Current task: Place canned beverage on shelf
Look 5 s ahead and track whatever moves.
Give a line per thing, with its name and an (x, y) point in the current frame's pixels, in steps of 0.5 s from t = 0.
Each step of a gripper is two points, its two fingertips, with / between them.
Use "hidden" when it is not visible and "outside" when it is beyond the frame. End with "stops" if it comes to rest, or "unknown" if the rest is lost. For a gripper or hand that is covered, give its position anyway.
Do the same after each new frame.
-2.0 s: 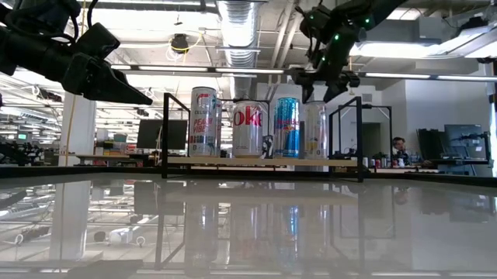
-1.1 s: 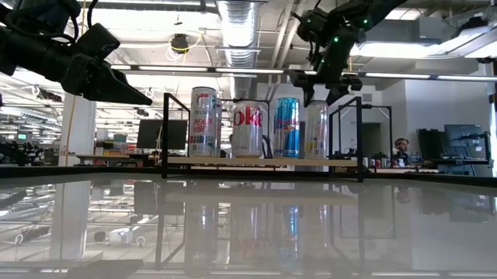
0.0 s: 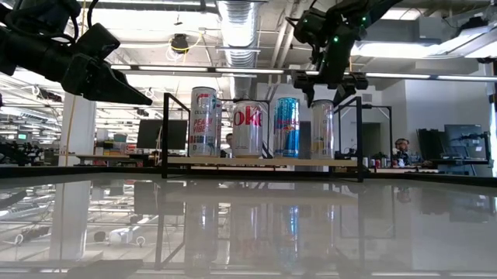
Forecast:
robot's right gripper: (307, 107)/(332, 108) (305, 106)/(328, 106) (304, 112)/(325, 111) (307, 111)/(326, 111) (310, 106)/(330, 107) (311, 108)/(331, 108) (312, 109)/(334, 109) (308, 106)/(330, 107) (307, 105)/(331, 105) (300, 83)/(323, 82) (338, 90)/(339, 90)

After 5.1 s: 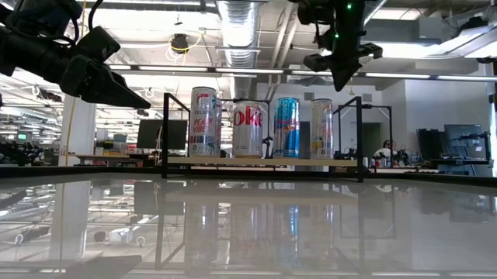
robot's left gripper: (150, 104)/(144, 103) (149, 104)/(144, 105) (149, 105)/(144, 105) (149, 104)/(144, 105) (149, 105)/(144, 103) (148, 43)/(130, 12) outside (27, 27)/outside (34, 37)/outside outside outside
robot's right gripper: (339, 91)/(339, 91) (338, 102)/(339, 102) (332, 102)/(332, 102) (330, 102)/(331, 102) (332, 91)/(333, 91) (343, 59)/(343, 59) (327, 48)/(328, 48) (313, 52)/(313, 52) (311, 55)/(311, 55) (312, 60)/(312, 60) (312, 59)/(312, 59)

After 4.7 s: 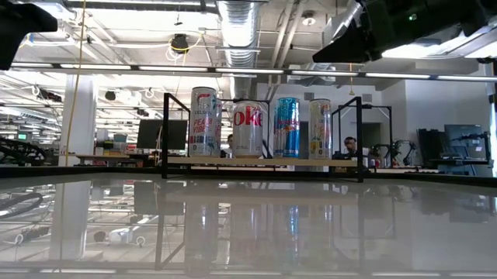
white Celsius Tropical Vibe can: hidden hidden hidden hidden (75, 51) (77, 88) (79, 125) (82, 162) (68, 162) (61, 162) (96, 115)
robot's left gripper: (2, 68)/outside outside outside outside (72, 40)/(59, 8) (162, 64)/(165, 45) (171, 80)/(179, 68) (177, 82)/(185, 66) (111, 91)/(116, 87) (61, 173)/(78, 166) (73, 153)/(78, 151)
robot's right gripper: (312, 59)/(312, 60) (312, 59)/(312, 59) (312, 59)/(312, 59) (312, 59)/(312, 59) (311, 61)/(311, 61) (311, 61)/(311, 61) (312, 64)/(312, 64) (312, 64)/(312, 65) (314, 70)/(314, 70) (311, 63)/(311, 63) (311, 65)/(311, 65)

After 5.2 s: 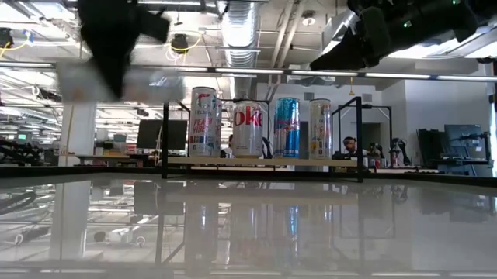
white Celsius Tropical Vibe can: (120, 83) (190, 45) (145, 73) (142, 57) (140, 40) (128, 48) (119, 52) (120, 50) (128, 44) (132, 60) (178, 47)
robot's left gripper: (120, 107)/(119, 103) (195, 53)/(177, 67) (150, 85)/(121, 89) (145, 85)/(115, 88) (158, 59)/(148, 40) (134, 78)/(119, 57) (110, 90)/(93, 73) (141, 76)/(125, 54) (147, 73)/(131, 50) (149, 75)/(131, 49) (142, 38)/(129, 13)
robot's right gripper: (309, 68)/(309, 68) (292, 64)/(292, 64) (286, 67)/(286, 67) (285, 61)/(285, 61) (264, 20)/(262, 20) (183, 59)/(192, 49) (188, 80)/(198, 64) (171, 49)/(183, 42) (169, 43)/(178, 39) (174, 53)/(179, 48) (204, 79)/(209, 74)

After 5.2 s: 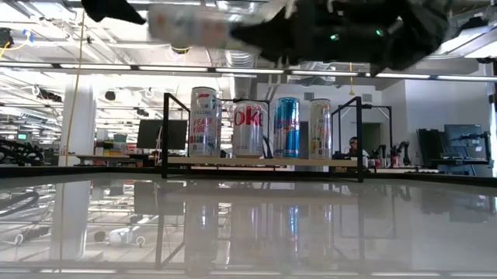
white Celsius Tropical Vibe can: (206, 27) (247, 0) hidden hidden hidden (180, 31) (249, 83) (259, 99) (268, 116) (276, 129) (276, 129)
robot's left gripper: (146, 21)/outside outside outside outside outside (194, 17)/(192, 3) (261, 77)/(262, 66) (296, 111)/(300, 105) (289, 123)/(296, 117) (286, 125)/(296, 117) (261, 116)/(263, 109)
robot's right gripper: (231, 33)/(235, 42) outside outside outside outside (280, 55)/(278, 85) (320, 81)/(317, 103) (323, 80)/(319, 98) (316, 78)/(314, 96) (313, 77)/(313, 96) (295, 44)/(297, 65)

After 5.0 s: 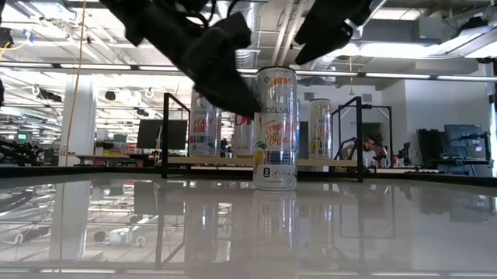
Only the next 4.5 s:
white Celsius Tropical Vibe can: (276, 129) (276, 129) (276, 129) (280, 125) (299, 106) (318, 87) (324, 102) (329, 119) (329, 123) (328, 123)
robot's left gripper: (261, 116)/(263, 109) (187, 119)/(181, 119) (167, 105)/(160, 92) (164, 106)/(156, 94) stops
robot's right gripper: (295, 44)/(297, 65) (281, 38)/(282, 63) (274, 65)/(276, 83) (266, 79)/(271, 94) (275, 74)/(277, 83) (315, 41)/(315, 52) (316, 73)/(317, 79) (322, 91)/(324, 96) (322, 97)/(324, 101) (322, 98)/(325, 103)

